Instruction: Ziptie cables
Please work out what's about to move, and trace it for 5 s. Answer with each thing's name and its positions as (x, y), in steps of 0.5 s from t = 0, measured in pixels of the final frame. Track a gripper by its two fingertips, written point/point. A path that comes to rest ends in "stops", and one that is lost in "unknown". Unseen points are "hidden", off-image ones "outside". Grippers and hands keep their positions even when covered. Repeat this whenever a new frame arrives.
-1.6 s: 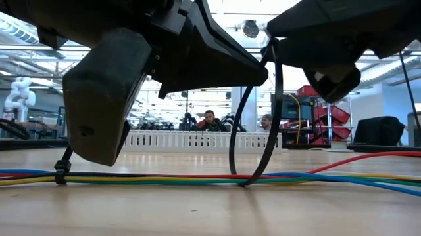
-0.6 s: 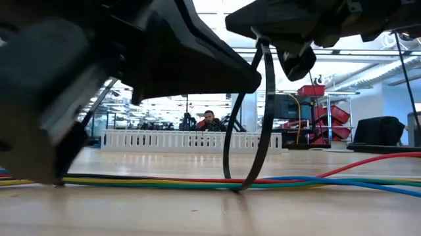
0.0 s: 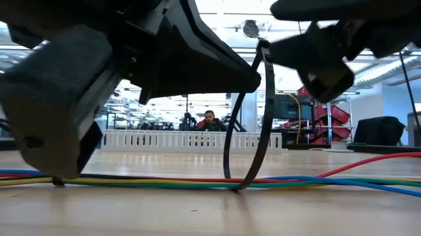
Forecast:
black zip tie: (251, 119) (253, 110) (255, 101) (253, 104) (248, 117) (244, 129) (244, 129) (240, 126) (230, 123) (228, 125) (226, 125)
black zip tie: (79, 130) (78, 130) (77, 130) (74, 128) (71, 125) (68, 121) (69, 125) (73, 125) (78, 126) (81, 124) (83, 123)
multicolored cable bundle: (217, 183) (217, 177) (217, 171) (217, 172) (217, 178) (217, 184) (217, 185) (217, 181) (217, 175) stops
robot's left gripper: (254, 81)/(254, 81) (255, 82)/(255, 82) (254, 83)/(254, 83) (242, 117)/(242, 117) (236, 122)/(239, 127) (214, 61)/(227, 31) (231, 81)/(253, 52) (210, 101)/(230, 81) (219, 100)/(237, 86) (214, 108)/(233, 94) (216, 122)/(233, 111)
robot's right gripper: (273, 18)/(260, 56) (255, 37)/(249, 58) (244, 46)/(244, 46) (229, 34)/(229, 34) (241, 71)/(241, 71) (247, 72)/(247, 72) (246, 66)/(246, 66) (240, 71)/(240, 71) (223, 58)/(223, 58) (224, 61)/(224, 61) (224, 63)/(224, 63)

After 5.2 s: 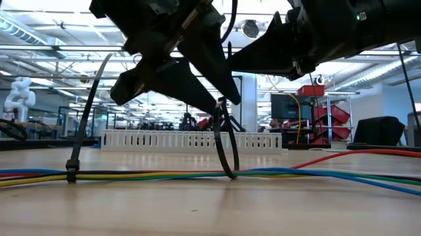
black zip tie: (226, 125) (226, 126) (226, 121) (227, 72) (222, 148) (230, 125) (247, 149) stops
black zip tie: (84, 122) (84, 122) (88, 119) (61, 125) (120, 135) (129, 123) (133, 121) (131, 125) (131, 127) (133, 122) (133, 121)
multicolored cable bundle: (217, 174) (217, 174) (217, 170) (216, 134) (216, 179) (216, 156) (216, 172) stops
robot's left gripper: (221, 111)/(236, 99) (222, 112)/(234, 104) (225, 107)/(227, 105) (218, 114)/(220, 112) (217, 171)/(220, 170) (228, 140)/(235, 136) (231, 34)/(241, 22) (58, 4)/outside (42, 119)/(24, 121) (38, 145)/(27, 157) (43, 174)/(30, 186)
robot's right gripper: (225, 65)/(225, 65) (225, 65)/(225, 65) (229, 61)/(229, 61) (239, 16)/(239, 16) (236, 29)/(236, 29) (235, 33)/(235, 33) (288, 25)/(281, 36) (295, 119)/(282, 126) (280, 131)/(267, 137) (285, 154)/(276, 154) (266, 191)/(261, 187)

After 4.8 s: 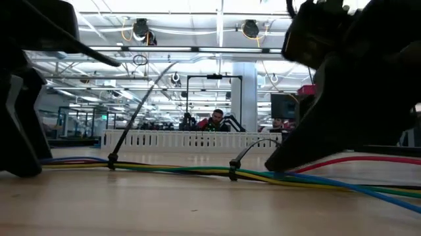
black zip tie: (250, 148) (250, 149) (251, 151) (278, 122) (254, 60) (255, 62) (266, 84) (240, 103) (233, 109) (231, 110) (231, 112)
black zip tie: (136, 115) (129, 129) (122, 143) (168, 92) (191, 31) (204, 38) (221, 60) (191, 110) (185, 116) (185, 122) (180, 122)
multicolored cable bundle: (216, 172) (217, 172) (218, 172) (230, 131) (241, 85) (240, 87) (253, 106) (231, 125) (220, 134) (218, 137) (223, 138)
robot's left gripper: (42, 165)/(27, 177) (28, 187)/(23, 192) (34, 183)/(34, 183) (95, 102)/(95, 102) (144, 60)/(144, 60) (169, 62)/(169, 62) (182, 89)/(183, 89) (154, 114)/(154, 114) (138, 115)/(138, 115) (133, 119)/(133, 119) (140, 127)/(140, 127)
robot's right gripper: (276, 164)/(270, 166) (280, 225)/(277, 214) outside/(319, 235) (315, 161)/(315, 161) (269, 90)/(269, 90) (270, 89)/(270, 89) (281, 111)/(281, 111) (254, 124)/(254, 124) (239, 137)/(239, 137) (239, 139)/(238, 137) (249, 144)/(247, 144)

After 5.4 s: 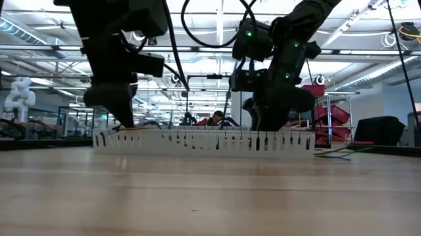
black zip tie: (225, 113) (222, 126) (220, 127) (217, 127) (214, 127) (215, 129) (218, 129) (218, 129) (218, 129) (219, 129) (223, 129)
black zip tie: (170, 122) (165, 127) (166, 124) (168, 127) (166, 126) (155, 127) (156, 123) (157, 122) (157, 122) (158, 123) (166, 125)
multicolored cable bundle: (224, 139) (222, 143) (222, 143) (219, 142) (215, 142) (209, 142) (209, 142) (209, 142) (209, 142) (210, 142) (215, 142)
robot's left gripper: (131, 127)/(131, 127) (126, 102)/(126, 102) (121, 125)/(119, 128) (127, 112)/(122, 121) (135, 122)/(130, 131) (132, 106)/(128, 115) (133, 106)/(128, 115) (130, 102)/(125, 112) (133, 99)/(129, 109) (134, 98)/(130, 108) (128, 96)/(124, 105)
robot's right gripper: (256, 148)/(254, 147) (264, 150)/(261, 149) (265, 151)/(262, 150) (266, 151)/(263, 150) (267, 151)/(264, 150) (268, 151)/(264, 151) (272, 135)/(269, 135) (317, 122)/(314, 123) (327, 123)/(322, 123) (337, 138)/(336, 138) (346, 139)/(346, 139)

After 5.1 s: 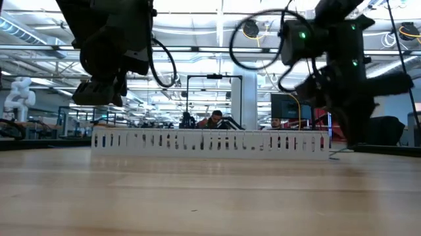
black zip tie: (224, 128) (224, 127) (224, 127) (224, 127) (223, 127) (222, 127) (213, 125) (216, 125) (218, 125) (216, 119) (209, 116)
black zip tie: (167, 126) (174, 125) (174, 125) (174, 125) (174, 124) (175, 123) (180, 121) (179, 115) (180, 109) (178, 103) (174, 95)
multicolored cable bundle: (216, 142) (225, 142) (225, 142) (225, 142) (225, 142) (225, 142) (225, 141) (224, 144) (224, 147) (217, 148) (206, 148)
white slotted cable duct: (210, 144) (220, 144) (220, 144) (220, 144) (220, 144) (220, 144) (220, 144) (226, 144) (227, 144) (218, 144) (204, 144)
robot's left gripper: (125, 95)/(121, 105) (127, 91)/(124, 100) (111, 98)/(114, 103) (111, 111)/(117, 115) (100, 125)/(105, 129) (104, 126)/(105, 127) (107, 120)/(107, 121) (101, 145)/(101, 146) (103, 155)/(102, 158) (95, 147)/(91, 152) (101, 141)/(97, 145)
robot's right gripper: (354, 144)/(354, 144) (358, 157)/(358, 157) (355, 158)/(355, 158) (351, 158)/(351, 158) (350, 158)/(350, 158) (349, 158)/(349, 158) (349, 158)/(349, 158) (349, 158)/(349, 158) (352, 158)/(350, 158) (361, 154)/(353, 151) (341, 108)/(333, 109)

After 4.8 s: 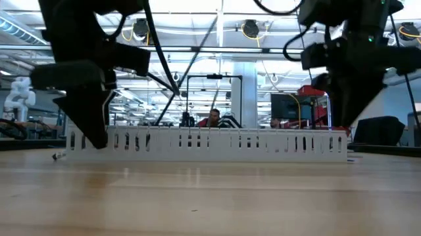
black zip tie: (211, 113) (207, 121) (207, 121) (207, 121) (211, 122) (215, 120) (217, 118) (216, 115) stops
black zip tie: (179, 88) (166, 106) (161, 110) (159, 111) (163, 109) (166, 106) (164, 106) (162, 106) stops
multicolored cable bundle: (209, 149) (200, 147) (199, 148) (199, 149) (203, 149) (206, 150) (201, 150) (195, 150) stops
robot's left gripper: (105, 141)/(101, 146) (102, 129)/(97, 131) (99, 130)/(94, 134) (102, 129)/(98, 134) (108, 108)/(106, 113) (144, 104)/(141, 112) (147, 122)/(145, 126) (143, 121)/(141, 123) (144, 111)/(142, 112) (145, 118)/(144, 119) (144, 135)/(144, 137)
robot's right gripper: (345, 126)/(338, 125) (300, 72)/(295, 78) (230, 73)/(229, 75) (182, 121)/(182, 121) (194, 146)/(194, 146) (201, 153)/(201, 153) (205, 157)/(205, 157) stops

